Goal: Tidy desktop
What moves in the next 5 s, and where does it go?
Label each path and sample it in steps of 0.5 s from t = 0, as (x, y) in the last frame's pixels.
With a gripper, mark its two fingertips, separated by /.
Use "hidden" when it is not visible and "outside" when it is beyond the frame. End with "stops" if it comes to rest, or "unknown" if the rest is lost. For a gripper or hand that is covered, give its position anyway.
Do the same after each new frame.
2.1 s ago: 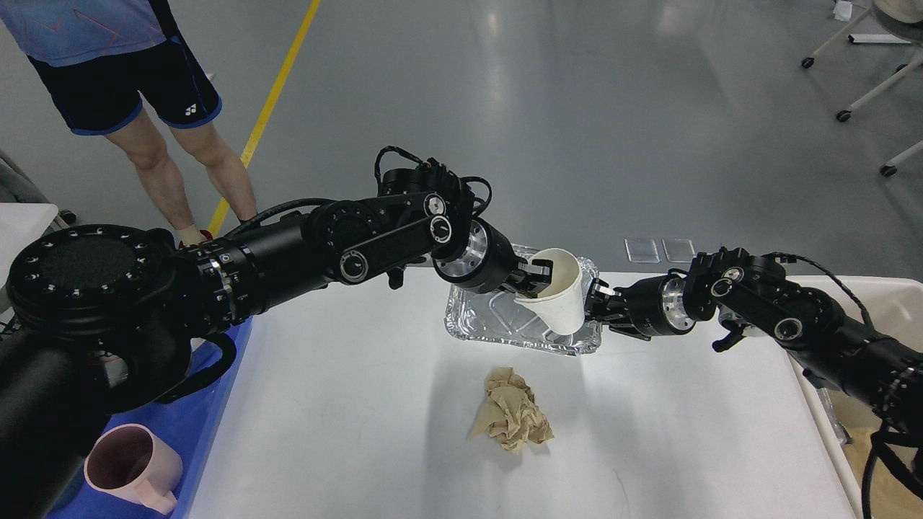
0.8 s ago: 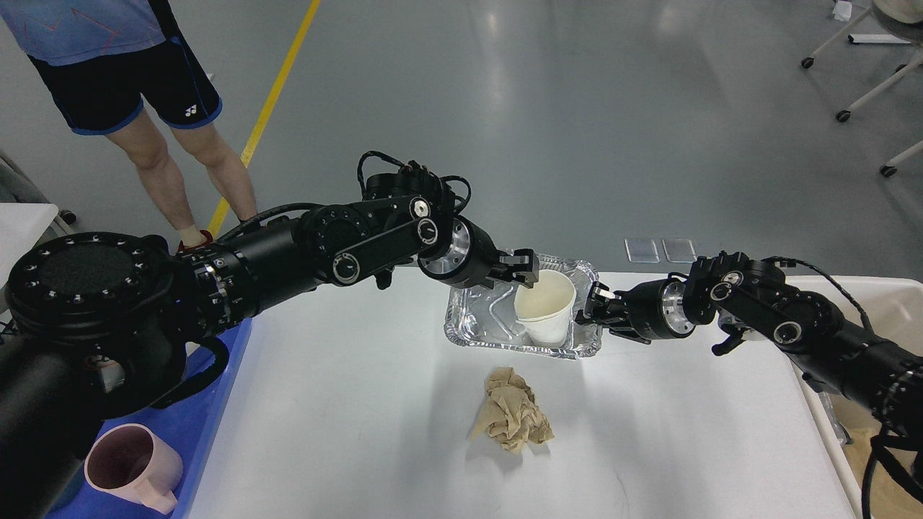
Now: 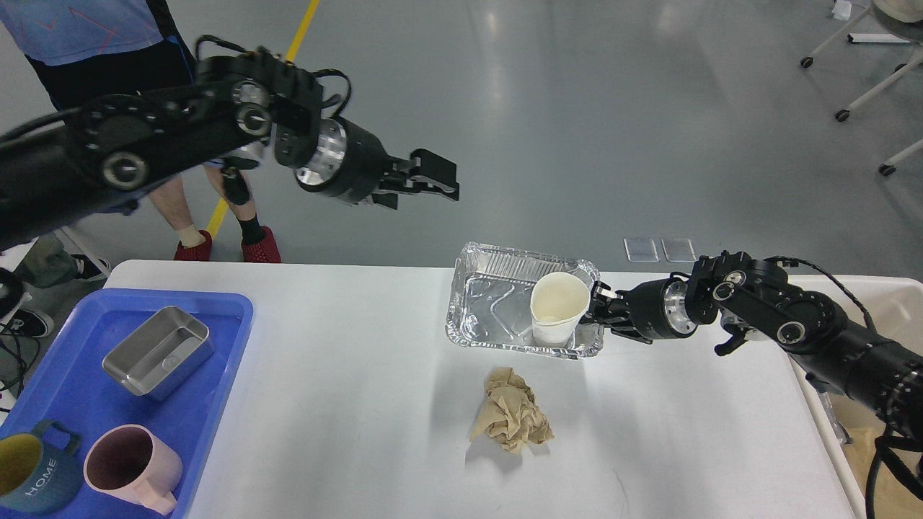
robot's left gripper: (458, 192)/(401, 201) (246, 173)/(187, 187) (259, 231)/(206, 251) (413, 339)/(364, 351) (463, 377)/(414, 385) (515, 394)/(466, 403) (518, 397)/(469, 406) (522, 398)/(473, 409) (518, 404)/(489, 411) (498, 424)/(497, 424) (502, 422)/(502, 422)

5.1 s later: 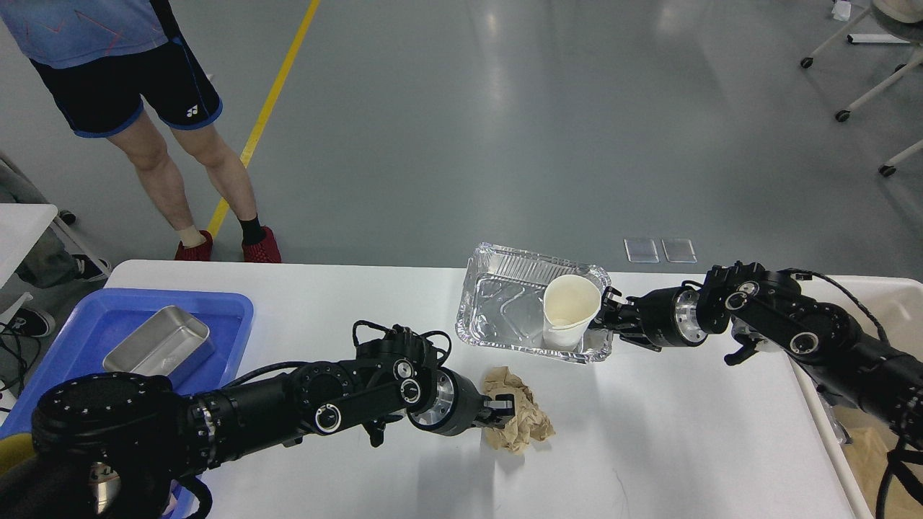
white paper cup: (571, 310) (571, 310) (570, 310) (568, 309) (567, 308) (563, 310) (564, 311) (564, 311) (564, 310) (565, 310) (608, 303)
aluminium foil tray: (535, 304) (534, 304) (532, 303) (530, 301) (529, 301) (524, 305) (524, 308) (525, 307) (525, 306) (526, 306) (567, 297)
crumpled brown paper: (513, 412) (411, 357) (283, 284) (257, 228) (295, 193) (439, 277) (501, 314) (505, 309) (503, 308) (503, 308) (539, 300)
robot's left gripper: (497, 418)/(497, 418) (423, 380)/(422, 380) (266, 298)/(264, 299) (183, 233)/(181, 234) (264, 197)/(262, 198) (447, 223)/(444, 223) (507, 255)/(481, 258) (511, 227)/(463, 243) (419, 148)/(402, 196) (264, 149)/(291, 198) (209, 183)/(252, 228)

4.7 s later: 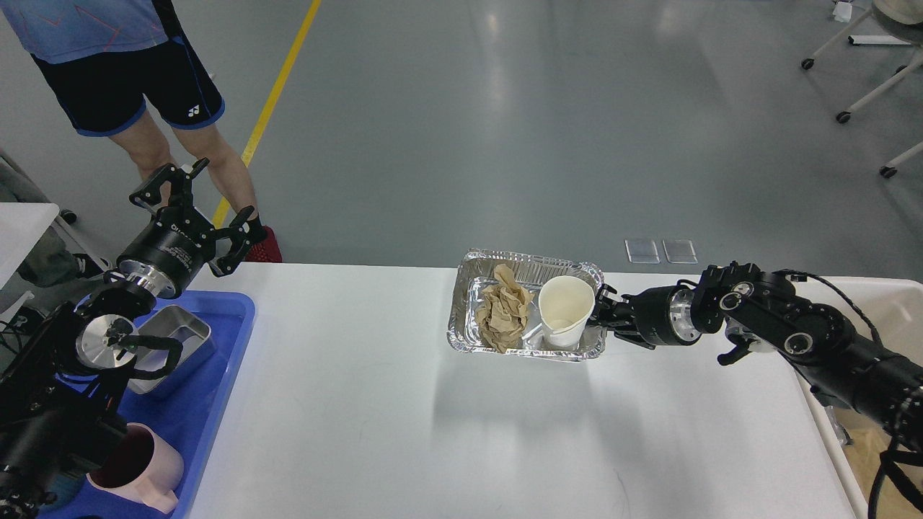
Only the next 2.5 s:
white paper cup: (565, 310) (638, 298) (779, 292) hidden hidden hidden
aluminium foil tray: (526, 306) (597, 290) (741, 278) (889, 314) (878, 389) (844, 440)
crumpled brown paper: (503, 308) (566, 293) (699, 267) (867, 310) hidden hidden
robot's left gripper: (211, 161)/(252, 206) (224, 193)/(263, 238) (255, 215)/(291, 258) (262, 229)/(295, 273) (273, 222)/(305, 267) (274, 217)/(307, 262)
robot's right gripper: (580, 316)/(580, 316) (630, 302)/(630, 302) (763, 297)/(763, 297) outside outside outside

